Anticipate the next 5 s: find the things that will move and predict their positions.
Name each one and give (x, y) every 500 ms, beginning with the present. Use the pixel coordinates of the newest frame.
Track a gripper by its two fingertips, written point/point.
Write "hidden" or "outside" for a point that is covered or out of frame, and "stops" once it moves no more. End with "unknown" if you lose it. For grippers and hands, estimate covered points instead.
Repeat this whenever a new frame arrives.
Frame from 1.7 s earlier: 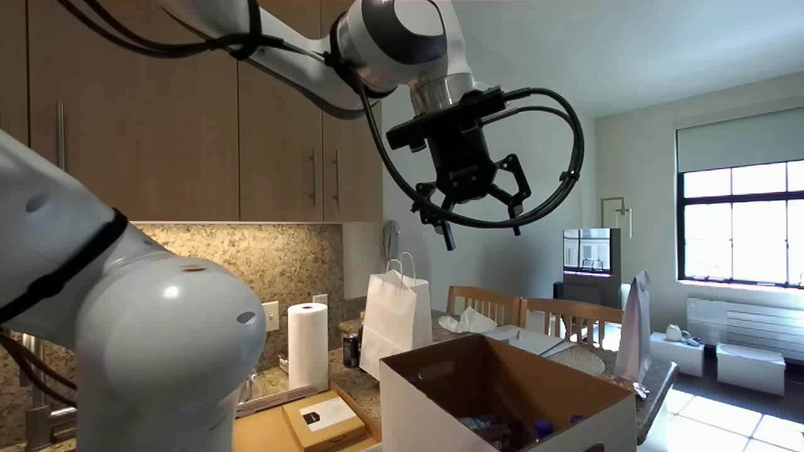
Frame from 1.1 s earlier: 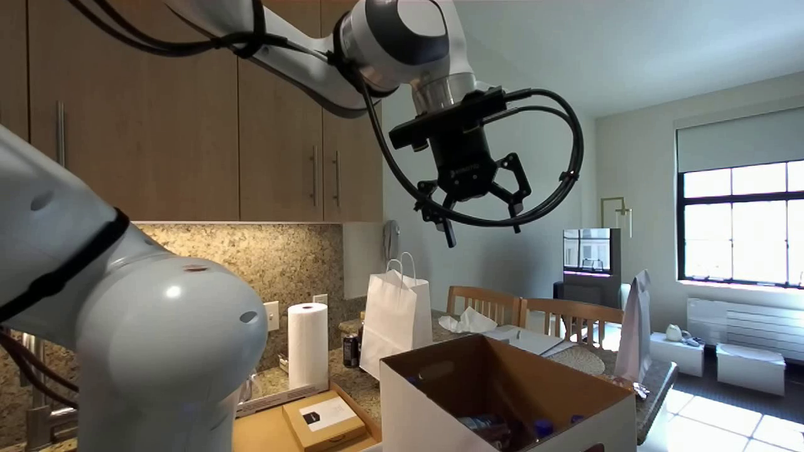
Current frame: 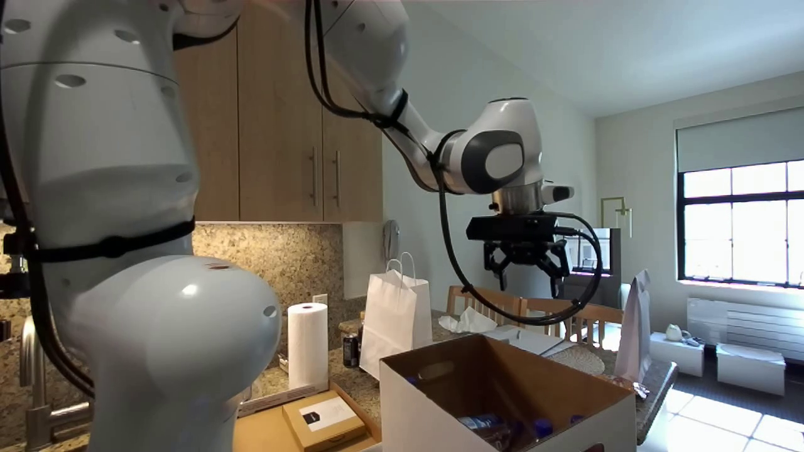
clear water bottle with blue cap: (545, 446) (545, 446) (545, 446) (545, 446) (545, 446) (545, 446) (544, 446) (544, 445) (545, 411) (482, 332) (407, 285)
gripper: (552, 295)/(506, 290) (561, 324)/(516, 317) (564, 409)/(516, 395) (554, 418)/(508, 405) (562, 431)/(514, 416) (561, 436)/(516, 422) (549, 439)/(526, 432) (550, 441)/(533, 435) (550, 381)/(531, 378) (507, 287)/(490, 289) (403, 247)/(388, 251)

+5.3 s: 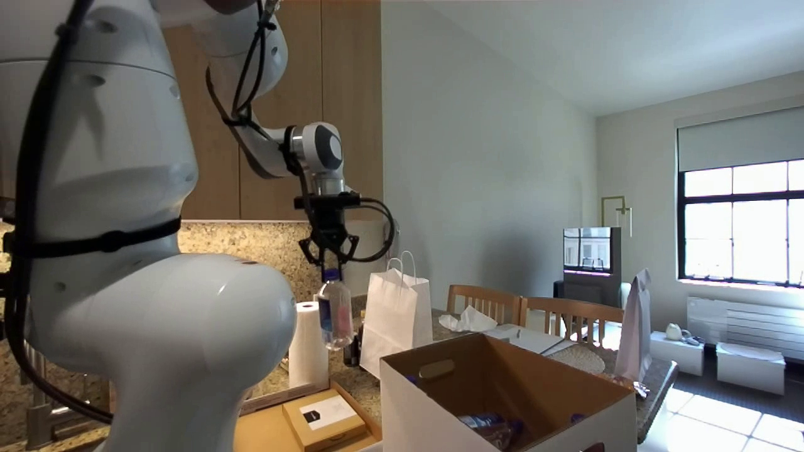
clear water bottle with blue cap: (335, 311) (325, 358) (339, 382) (344, 388) stops
gripper: (341, 281)/(327, 283) (324, 332)/(312, 334) (341, 362)/(330, 365) (346, 359)/(326, 362) (356, 348)/(327, 352) (367, 311)/(338, 316) (394, 279)/(366, 278) (477, 305)/(445, 299) (551, 336)/(513, 326) (571, 370)/(529, 370) (572, 375)/(531, 375)

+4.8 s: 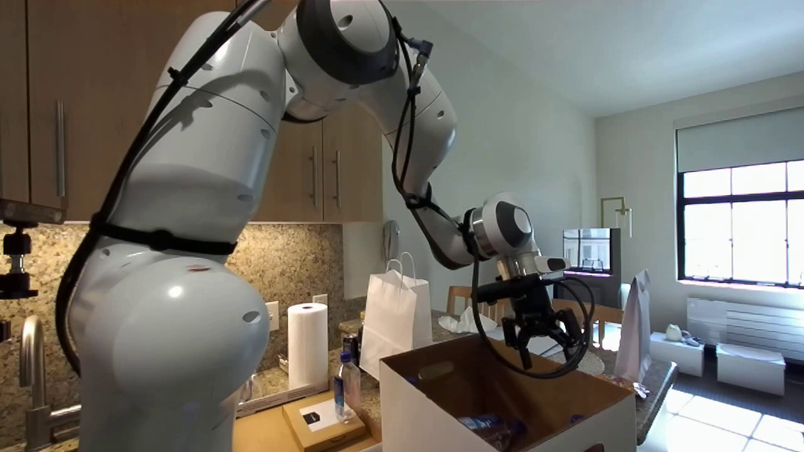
clear water bottle with blue cap: (577, 439) (577, 439) (577, 439) (577, 439) (577, 439) (575, 439) (572, 441) (566, 442) (538, 442) (529, 443) (524, 445)
gripper: (572, 369)/(531, 369) (566, 394)/(526, 385) (604, 410)/(563, 395) (597, 423)/(553, 415) (591, 438)/(547, 432) (585, 439)/(559, 436) (573, 439)/(569, 438) (570, 438)/(563, 437) (568, 417)/(544, 406) (579, 402)/(545, 386) (560, 403)/(526, 387)

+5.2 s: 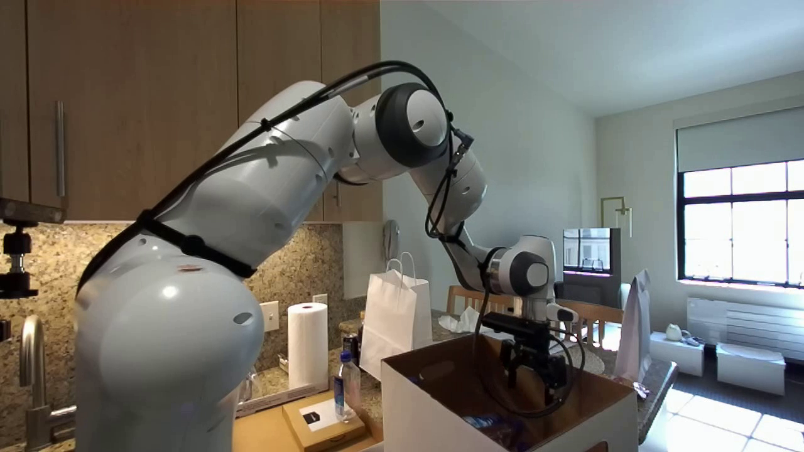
gripper: (548, 405)/(514, 390) (511, 424)/(478, 410) (516, 428)/(486, 413) (528, 416)/(500, 399) (547, 401)/(518, 383) (548, 375)/(519, 357) (552, 360)/(524, 343) (577, 372)/(548, 355) (575, 370)/(545, 354) (531, 350)/(501, 334) (538, 397)/(505, 378)

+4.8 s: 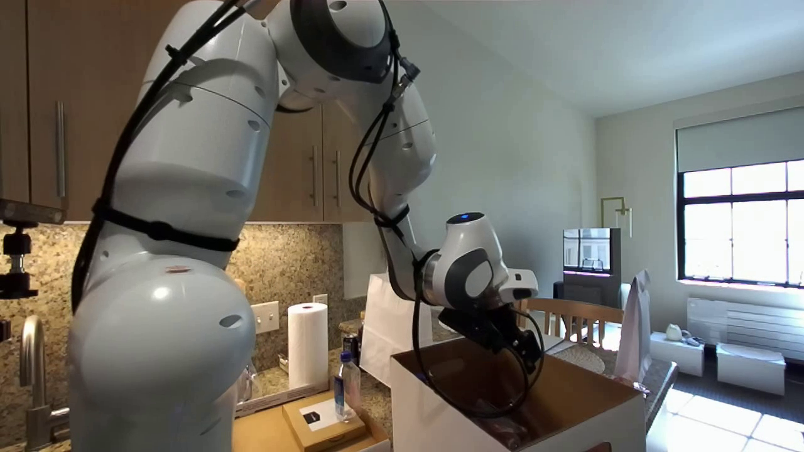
gripper: (528, 369)/(498, 351) (535, 427)/(502, 406) (532, 451)/(499, 430) outside/(498, 445) outside/(492, 451) outside outside outside/(487, 451) outside/(515, 430) outside/(538, 431) (570, 444)/(533, 432)

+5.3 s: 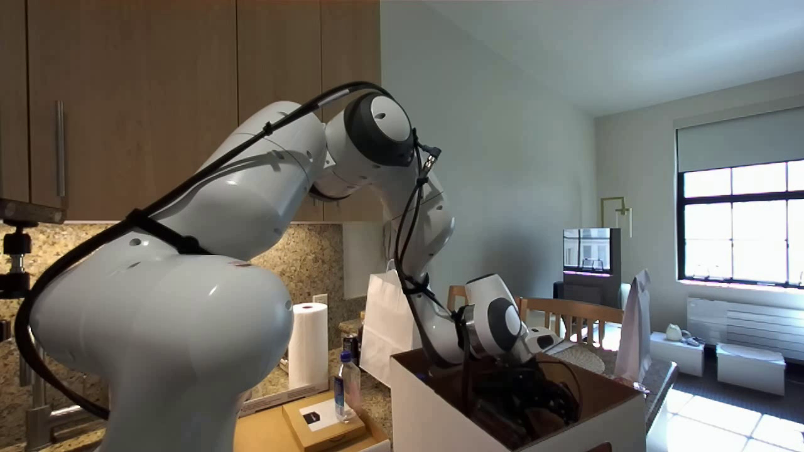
gripper: (573, 436)/(533, 433) (577, 424)/(537, 429) (577, 430)/(537, 438) outside outside outside outside (576, 449)/outside (582, 436)/outside (574, 441)/outside outside

